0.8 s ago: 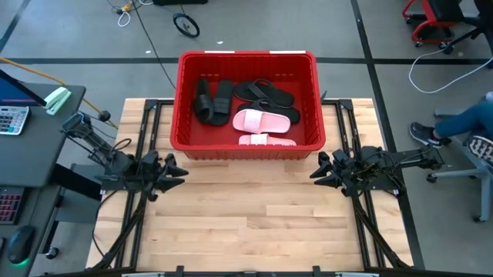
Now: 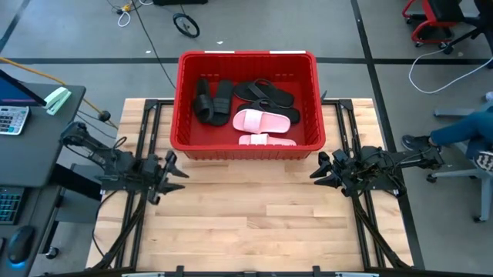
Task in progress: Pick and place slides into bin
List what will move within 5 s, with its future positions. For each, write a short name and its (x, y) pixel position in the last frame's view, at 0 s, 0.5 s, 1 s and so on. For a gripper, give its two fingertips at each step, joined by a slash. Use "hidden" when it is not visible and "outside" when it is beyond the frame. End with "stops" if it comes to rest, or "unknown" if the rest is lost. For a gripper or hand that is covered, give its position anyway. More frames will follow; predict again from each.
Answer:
robot's left gripper: (188, 177)/(184, 186) (187, 171)/(184, 180) (184, 176)/(180, 185) (178, 186)/(172, 195) (178, 187)/(173, 196) (179, 189)/(173, 198) (183, 191)/(178, 199) stops

